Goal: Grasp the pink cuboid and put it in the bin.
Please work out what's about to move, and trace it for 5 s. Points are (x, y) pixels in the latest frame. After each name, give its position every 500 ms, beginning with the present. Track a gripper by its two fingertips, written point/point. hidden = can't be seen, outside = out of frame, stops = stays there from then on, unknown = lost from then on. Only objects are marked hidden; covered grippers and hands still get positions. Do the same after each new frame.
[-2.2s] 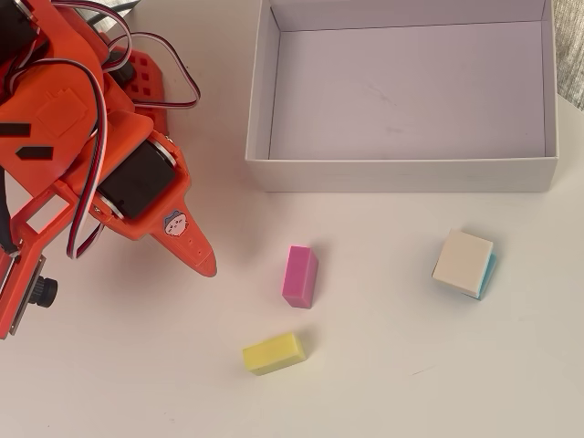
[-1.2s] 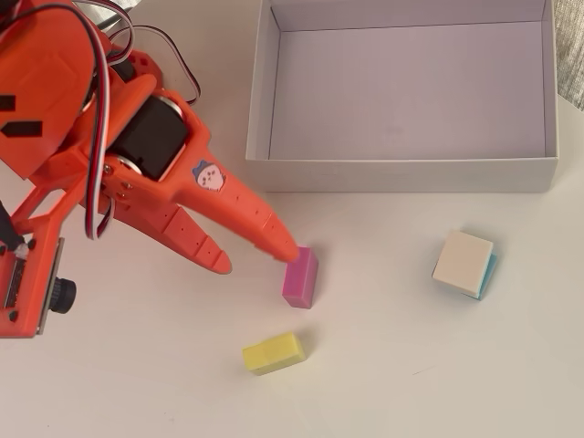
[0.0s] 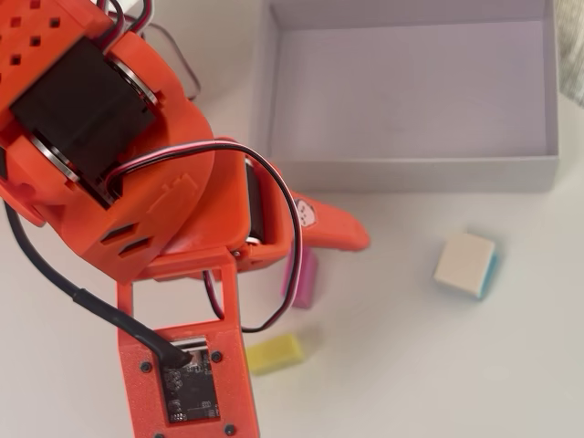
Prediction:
pink cuboid: (300, 276) (300, 276) (300, 276) (300, 276) (300, 276) (300, 276) (320, 214) (354, 109) (388, 67) (414, 110) (412, 116)
gripper: (214, 263)/(340, 249) (215, 265)/(331, 255) (245, 283)/(353, 270) (247, 284)/(315, 276) (254, 284)/(308, 277) (276, 287)/(289, 285) (287, 291)/(299, 290) (372, 139)/(387, 137) (348, 80)/(373, 70) (371, 92)/(488, 13) (450, 133)/outside

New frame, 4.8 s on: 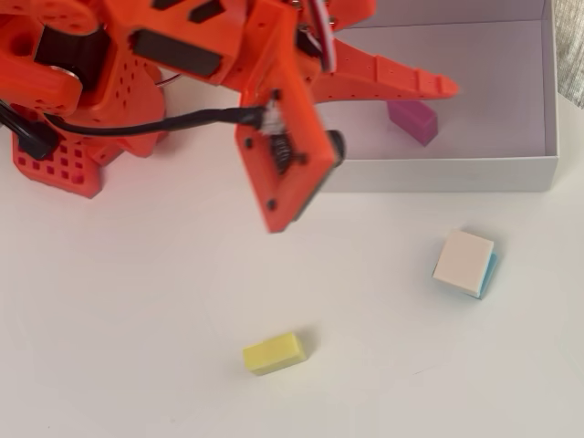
gripper: (453, 107)/(558, 9) (281, 286)/(294, 258) (211, 261)/(213, 262) (208, 264)/(208, 264) stops

